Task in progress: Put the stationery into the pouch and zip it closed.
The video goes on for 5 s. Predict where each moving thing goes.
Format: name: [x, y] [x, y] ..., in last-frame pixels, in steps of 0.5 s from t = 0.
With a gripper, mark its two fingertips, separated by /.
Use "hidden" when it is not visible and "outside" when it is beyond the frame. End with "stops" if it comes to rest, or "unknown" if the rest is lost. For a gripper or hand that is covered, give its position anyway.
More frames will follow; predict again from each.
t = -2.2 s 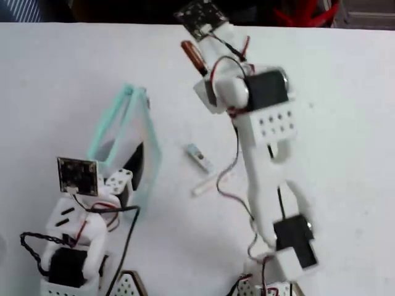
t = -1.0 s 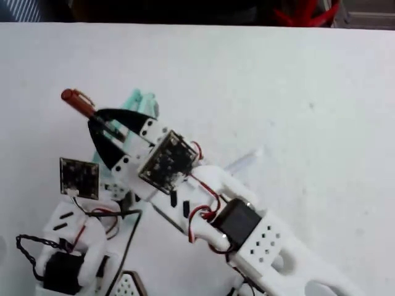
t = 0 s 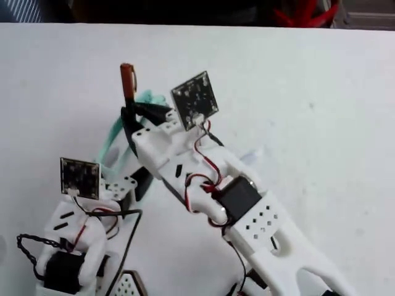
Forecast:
translucent teal zipper pouch: [135, 145] [137, 146] [139, 147] [139, 146] [139, 146] [135, 144] [130, 143] [126, 141] [130, 143] [133, 145] [134, 146]
light blue eraser: hidden hidden hidden [199, 158] [199, 158] [199, 158] [199, 158] [210, 141] [176, 104] [127, 108] [120, 115]
left gripper: [121, 147]/[154, 154] [121, 147]/[154, 154] [121, 147]/[155, 154] [120, 147]/[154, 152] [120, 147]/[154, 152] [115, 145]/[150, 149] [109, 142]/[144, 146] [103, 142]/[138, 142] [112, 143]/[147, 146] [122, 148]/[155, 153] [124, 149]/[157, 156]
right gripper: [123, 108]/[135, 103] [141, 97]/[169, 86] [159, 87]/[203, 69] [175, 96]/[188, 90] [202, 125]/[214, 119] [202, 143]/[215, 137] [194, 158]/[206, 152] [206, 146]/[217, 141] [171, 116]/[187, 105] [123, 122]/[139, 109] [118, 131]/[133, 119]

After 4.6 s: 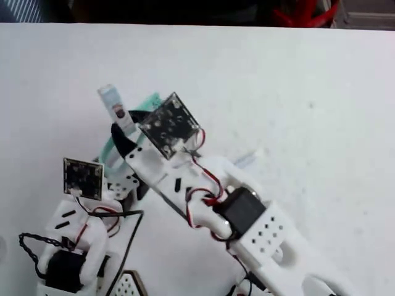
pastel pink and blue pen: [227, 172] [227, 172] [227, 172] [227, 172] [227, 172] [227, 172] [227, 172] [227, 172] [232, 173] [228, 111] [180, 91]
left gripper: [123, 149]/[156, 155] [125, 149]/[157, 156] [125, 149]/[158, 155] [125, 148]/[158, 155] [122, 146]/[153, 151] [120, 145]/[149, 148] [120, 145]/[150, 149] [120, 145]/[150, 149] [120, 145]/[150, 149] [123, 146]/[159, 153] [123, 146]/[160, 154]
right gripper: [114, 124]/[129, 111] [120, 133]/[135, 121] [127, 122]/[146, 110] [134, 112]/[157, 99] [164, 92]/[199, 79] [230, 111]/[256, 106] [238, 147]/[259, 142] [249, 155]/[261, 158] [251, 145]/[260, 148] [250, 66]/[259, 68] [204, 52]/[218, 47]

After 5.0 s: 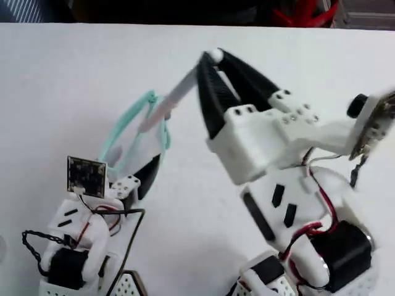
translucent teal zipper pouch: [135, 142] [134, 142] [133, 143] [135, 144] [139, 145] [135, 144] [131, 142] [141, 144] [149, 146] stops
pastel pink and blue pen: [180, 91] [153, 108] [127, 125] hidden hidden hidden hidden hidden hidden hidden hidden
left gripper: [123, 146]/[160, 154] [123, 146]/[160, 154] [123, 146]/[159, 154] [123, 146]/[159, 154] [124, 147]/[159, 155] [122, 145]/[145, 150] [120, 143]/[132, 144] [130, 149]/[142, 151] [138, 154]/[150, 157] [138, 154]/[150, 157] [134, 152]/[152, 156]
right gripper: [204, 52]/[218, 47] [161, 82]/[175, 76] [118, 112]/[131, 104] [122, 120]/[144, 107] [143, 98]/[162, 87] [165, 107]/[184, 96] [186, 115]/[206, 104] [177, 117]/[197, 103] [170, 119]/[187, 103] [169, 113]/[181, 101] [173, 102]/[184, 92]

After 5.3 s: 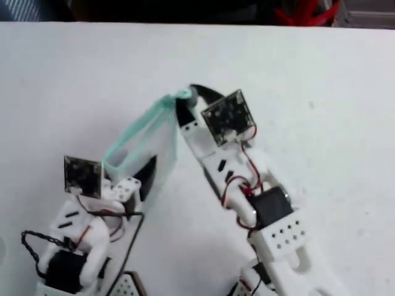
left gripper: [128, 150]/[156, 155] [128, 150]/[157, 154] [127, 148]/[144, 151] [134, 149]/[144, 151] [138, 150]/[150, 153] stops
right gripper: [177, 97]/[190, 84] [189, 97]/[202, 84] [179, 112]/[192, 103] [162, 134]/[176, 124] [167, 150]/[188, 133] [188, 159]/[218, 131] [208, 169]/[249, 129] [159, 166]/[189, 124] [146, 147]/[175, 115] [146, 142]/[160, 123] [146, 138]/[158, 124]

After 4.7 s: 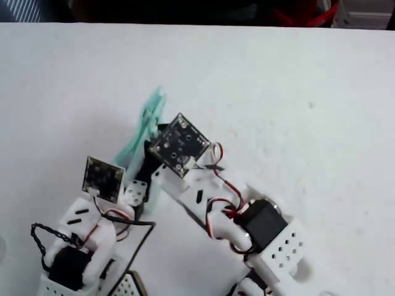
translucent teal zipper pouch: [144, 148] [143, 147] [157, 149] [155, 148] [157, 143] [159, 139] [160, 137] [159, 136] [159, 137] [159, 140] [158, 140]
left gripper: [140, 152]/[150, 154] [139, 152]/[149, 154] [127, 155]/[160, 157] [132, 155]/[150, 157] [140, 152]/[153, 154] stops
right gripper: [146, 141]/[157, 125] [146, 136]/[159, 123] [176, 118]/[193, 108] [186, 112]/[200, 104] [165, 138]/[178, 126] [146, 173]/[158, 157] [136, 196]/[147, 180] [131, 212]/[140, 199] [134, 218]/[141, 204] [155, 185]/[165, 160] [136, 172]/[150, 142]

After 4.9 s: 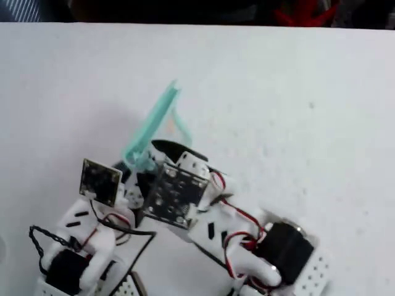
translucent teal zipper pouch: [159, 140] [156, 138] [155, 137] [155, 136] [154, 136] [155, 136] [155, 135] [156, 131] [148, 111] [130, 68] [139, 51]
left gripper: [141, 152]/[153, 156] [139, 152]/[151, 155] [138, 151]/[150, 154] [139, 152]/[151, 155] [139, 151]/[151, 154] [139, 149]/[151, 152] [139, 148]/[151, 150] [140, 145]/[152, 147] [133, 128]/[145, 130] [118, 89]/[130, 91] [126, 71]/[137, 74]
right gripper: [137, 173]/[152, 141] [131, 170]/[144, 146] [124, 172]/[135, 156] [116, 182]/[126, 174] [137, 165]/[148, 155] [154, 146]/[163, 138] [172, 127]/[178, 121] [234, 126]/[240, 124] [248, 145]/[254, 145] stops

